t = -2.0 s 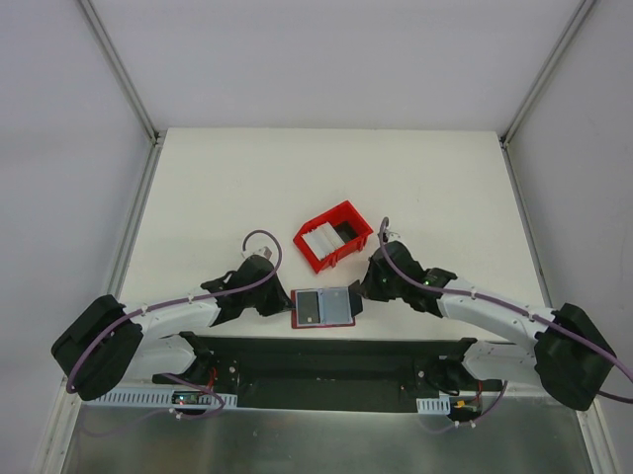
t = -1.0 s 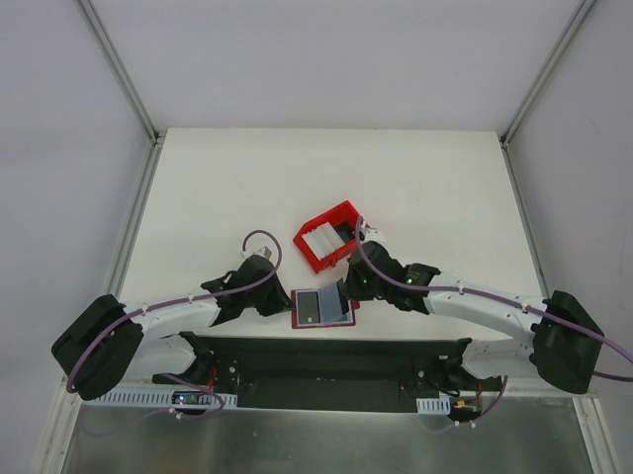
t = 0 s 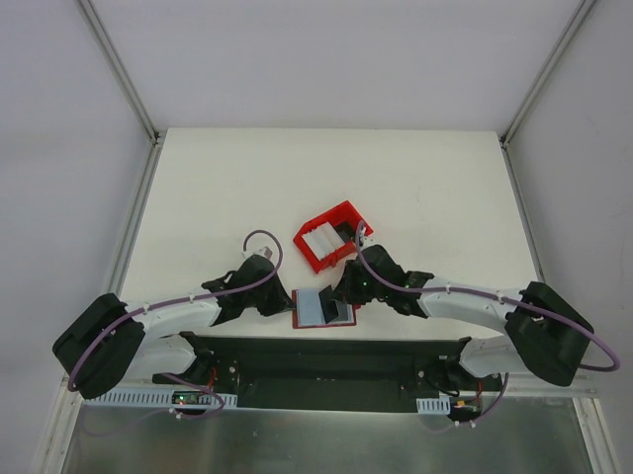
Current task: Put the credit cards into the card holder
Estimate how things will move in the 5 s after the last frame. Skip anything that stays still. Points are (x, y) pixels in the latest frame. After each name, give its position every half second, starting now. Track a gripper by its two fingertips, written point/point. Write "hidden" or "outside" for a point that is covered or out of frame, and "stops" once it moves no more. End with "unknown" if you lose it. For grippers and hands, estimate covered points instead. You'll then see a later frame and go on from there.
black credit card: (328, 304) (330, 304) (329, 304) (324, 304) (317, 306) (317, 306) (311, 307) (312, 305) stops
robot's right gripper: (331, 295)/(331, 295) (335, 296)/(335, 296) (333, 296)/(333, 296) (330, 298)/(330, 298) (321, 301)/(324, 302) (316, 302)/(324, 303) (313, 302)/(323, 302) (328, 262)/(348, 258) (330, 225)/(351, 222) (333, 221)/(353, 221) (340, 236)/(361, 237)

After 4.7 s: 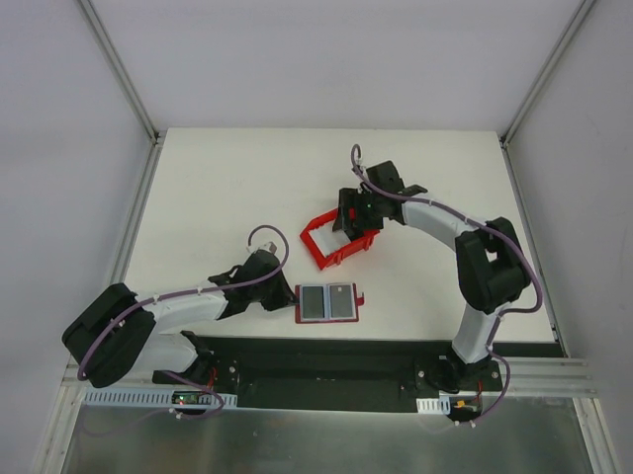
black credit card: hidden hidden hidden hidden (351, 233) (352, 230) (355, 244) (358, 273) (354, 292) (351, 294) (354, 289)
robot's left gripper: (297, 300)/(297, 300) (298, 299)/(298, 299) (298, 299)/(298, 299) (298, 299)/(298, 299) (299, 299)/(299, 299) (299, 299)/(299, 299) (299, 299)/(299, 299) (300, 299)/(300, 299) (298, 302)/(298, 302) (310, 290)/(310, 290) (314, 298)/(314, 298)
robot's right gripper: (336, 228)/(356, 228) (339, 233)/(360, 233) (333, 234)/(355, 235) (335, 233)/(351, 234) (339, 231)/(349, 232) (347, 230)/(348, 230) (356, 220)/(356, 220) (369, 251)/(369, 251) (357, 293)/(357, 293) (349, 294)/(349, 294) (367, 286)/(367, 286)

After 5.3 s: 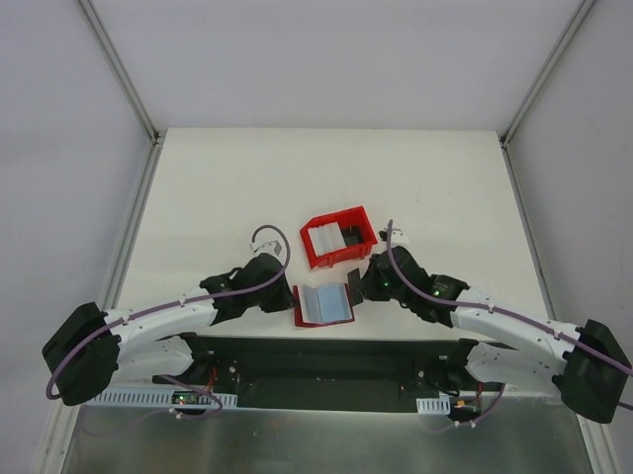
red card holder: (324, 305) (318, 311) (318, 310) (322, 309) (328, 307) (334, 303) (337, 303) (331, 308) (329, 309) (331, 309) (337, 307)
black credit card: (355, 286) (346, 295) (339, 297) (331, 296) (328, 296) (345, 295) (358, 291) (358, 293) (349, 299) (343, 295) (341, 285)
robot's left gripper: (297, 302)/(297, 302) (288, 310)/(288, 310) (288, 310)/(288, 310) (295, 307)/(295, 307) (299, 305)/(299, 305) (313, 292)/(313, 292) (317, 294)/(317, 294) (303, 305)/(303, 305) (301, 306)/(301, 306) (301, 308)/(301, 308) (308, 304)/(308, 304)
robot's right gripper: (358, 285)/(358, 285) (349, 293)/(349, 293) (341, 297)/(341, 297) (328, 291)/(328, 291) (330, 288)/(330, 288) (348, 296)/(348, 296) (367, 286)/(367, 286) (360, 295)/(360, 295) (353, 296)/(353, 296) (340, 296)/(340, 296) (325, 290)/(325, 290)

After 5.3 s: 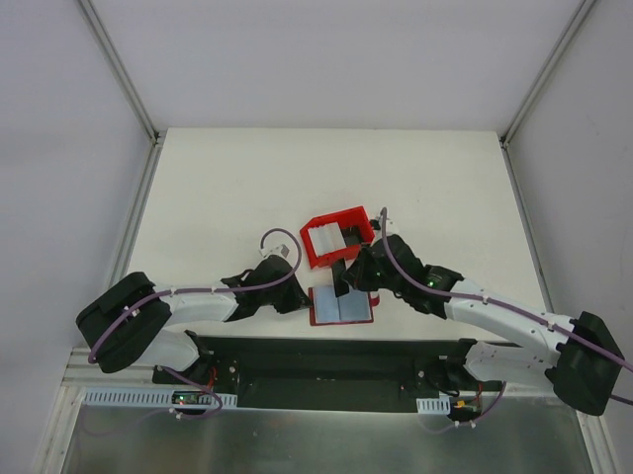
black credit card: (340, 278) (346, 290) (346, 299) (344, 301) (343, 301) (341, 302) (337, 303) (335, 304) (331, 304) stops
robot's right gripper: (344, 275)/(344, 275) (358, 289)/(358, 289) (349, 298)/(349, 298) (347, 300)/(347, 300) (351, 300)/(351, 300) (349, 301)/(349, 301) (343, 302)/(343, 302) (342, 301)/(349, 302) (335, 304)/(340, 305) (335, 303)/(341, 303) (354, 299)/(360, 299)

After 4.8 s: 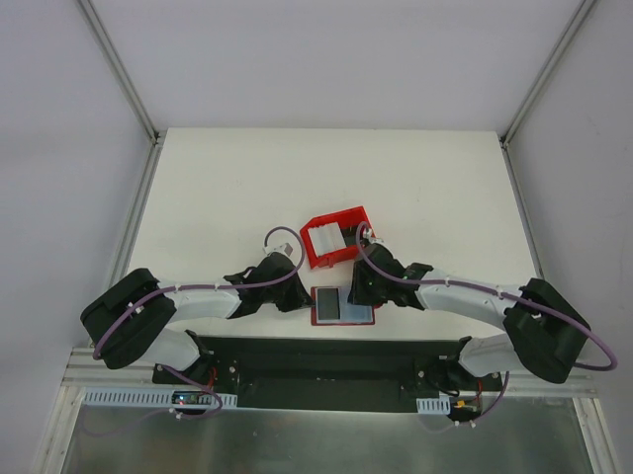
black credit card: hidden hidden hidden hidden hidden hidden hidden hidden (348, 227) (363, 246) (378, 266)
robot's right gripper: (350, 299)/(357, 299) (368, 298)/(374, 298) (355, 272)/(371, 271) (334, 235)/(352, 234) (330, 232)/(349, 232) (327, 236)/(343, 237) (333, 233)/(341, 234) (337, 231)/(339, 232) (347, 224)/(347, 224) (360, 213)/(360, 213) (389, 254)/(389, 254)

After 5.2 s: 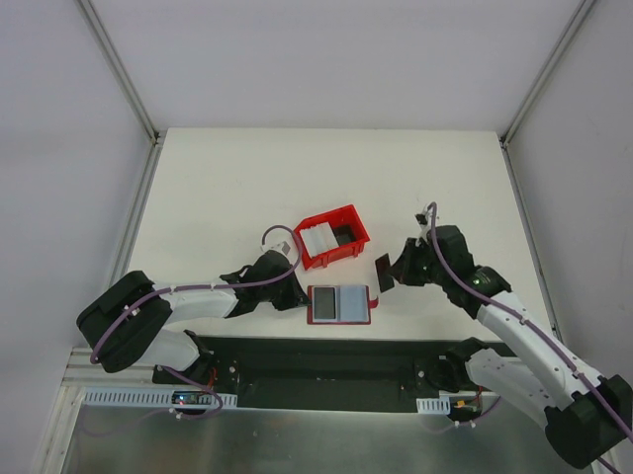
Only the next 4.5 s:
black credit card: (384, 273) (375, 292) (370, 295) (363, 297) (349, 294) (338, 292) (337, 294) (342, 299) stops
robot's right gripper: (389, 271)/(389, 271) (372, 292)/(372, 292) (372, 293)/(372, 293) (366, 294)/(366, 294) (355, 295)/(355, 295) (338, 295)/(338, 295) (345, 295)/(345, 295) (348, 299)/(348, 299) stops

